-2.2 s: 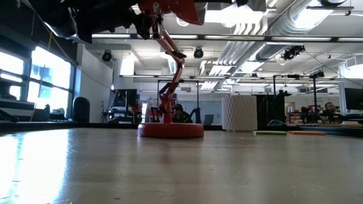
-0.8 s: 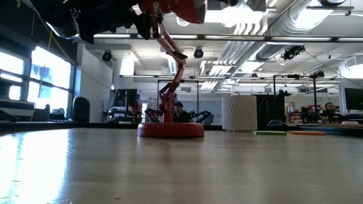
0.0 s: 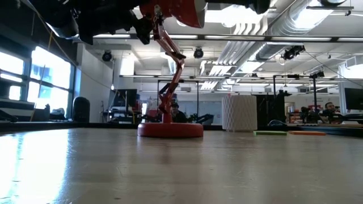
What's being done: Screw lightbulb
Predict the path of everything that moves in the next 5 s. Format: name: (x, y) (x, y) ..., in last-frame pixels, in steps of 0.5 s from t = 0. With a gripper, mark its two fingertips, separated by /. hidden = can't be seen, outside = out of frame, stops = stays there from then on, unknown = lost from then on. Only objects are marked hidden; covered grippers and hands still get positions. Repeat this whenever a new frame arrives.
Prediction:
robot's right gripper: outside (193, 7)/outside outside outside outside outside outside (258, 18)/(252, 28) outside (202, 8)/outside (191, 11)/outside

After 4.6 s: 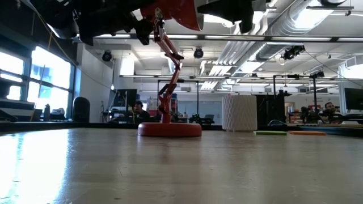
robot's right gripper: (197, 10)/outside (190, 9)/outside outside/(191, 7) outside outside (199, 17)/outside (192, 12)/outside outside outside (196, 13)/outside (189, 2)/outside

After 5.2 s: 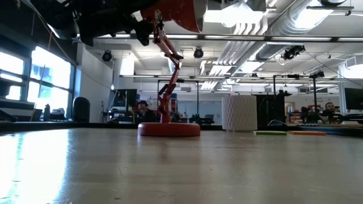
robot's right gripper: outside (210, 3)/outside (197, 14)/outside outside outside (197, 12)/outside outside outside outside (199, 10)/outside outside

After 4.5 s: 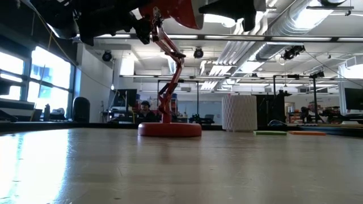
white lightbulb: (197, 5) (197, 5) (198, 5) (199, 5) (199, 5) (199, 5) (199, 5) (197, 7) (189, 7) (172, 9) (172, 9)
robot's left gripper: (167, 13)/outside (167, 13)/outside (167, 13)/outside (168, 14)/outside (168, 15)/outside (168, 14)/outside (168, 14)/outside (168, 33)/(159, 10) (151, 51)/(150, 34) (131, 50)/(139, 43) (137, 71)/(149, 61)
robot's right gripper: (199, 10)/outside outside outside outside (194, 9)/outside outside outside (224, 13)/(223, 4) (230, 22)/(230, 12) (241, 16)/(242, 13) (219, 20)/(222, 26)

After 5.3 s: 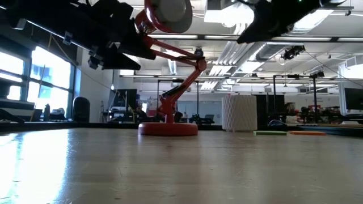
white lightbulb: (172, 9) (172, 9) (172, 9) (172, 9) (172, 9) (172, 9) (175, 4) (181, 1) (186, 1) (184, 1) (183, 1)
robot's left gripper: (141, 66)/(154, 57) (143, 88)/(152, 85) (146, 64)/(147, 56) (128, 51)/(122, 38) (130, 37)/(118, 26) (139, 42)/(125, 29) (153, 34)/(139, 21) (157, 16)/(140, 2) (161, 18)/(146, 3) (160, 16)/(145, 1) (157, 14)/outside
robot's right gripper: (237, 41)/(245, 41) (226, 9)/(227, 17) (204, 16)/(209, 29) (209, 3)/(215, 14) outside outside outside/(201, 1) outside outside outside outside

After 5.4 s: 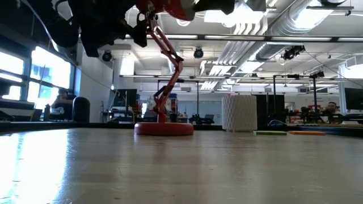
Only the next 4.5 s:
robot's left gripper: (157, 17)/(140, 0) (155, 15)/outside (165, 14)/outside outside outside outside outside outside outside (168, 1)/outside
robot's right gripper: (195, 7)/outside (216, 13)/(220, 15) (220, 2)/(224, 6) (228, 8)/(232, 9) (227, 41)/(234, 41) outside outside outside outside (196, 1)/outside

